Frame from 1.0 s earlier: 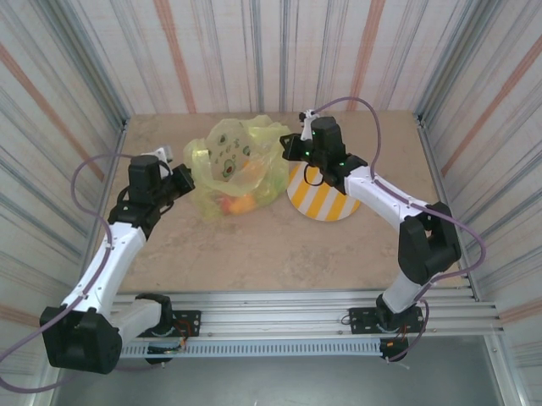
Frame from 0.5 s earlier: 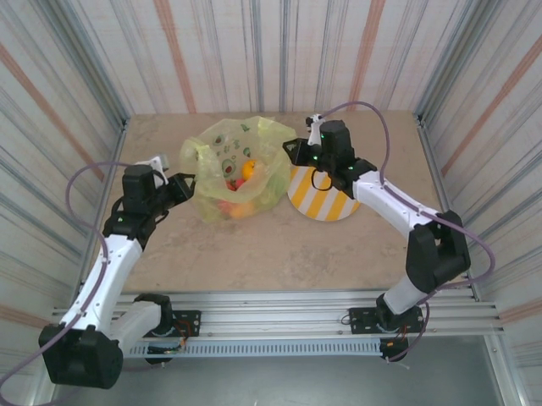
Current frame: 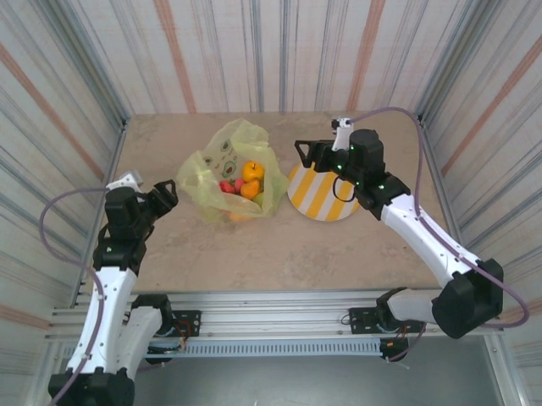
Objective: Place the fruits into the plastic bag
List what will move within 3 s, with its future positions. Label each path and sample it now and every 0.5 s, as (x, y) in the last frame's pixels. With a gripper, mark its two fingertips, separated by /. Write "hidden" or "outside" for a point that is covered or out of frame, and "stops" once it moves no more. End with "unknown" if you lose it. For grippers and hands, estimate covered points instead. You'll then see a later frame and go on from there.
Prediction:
yellow-green plastic bag: (232, 173) (240, 184) stops
robot's left gripper: (155, 195)/(172, 183) (150, 208)/(172, 190) (142, 194)/(171, 183) (159, 190)/(187, 188) (163, 191)/(191, 190) stops
robot's right gripper: (297, 144)/(319, 144) (343, 163)/(373, 168) (372, 192)/(402, 200) (366, 195)/(396, 200) (356, 189)/(385, 190) (361, 185)/(389, 187) (361, 185)/(389, 187)

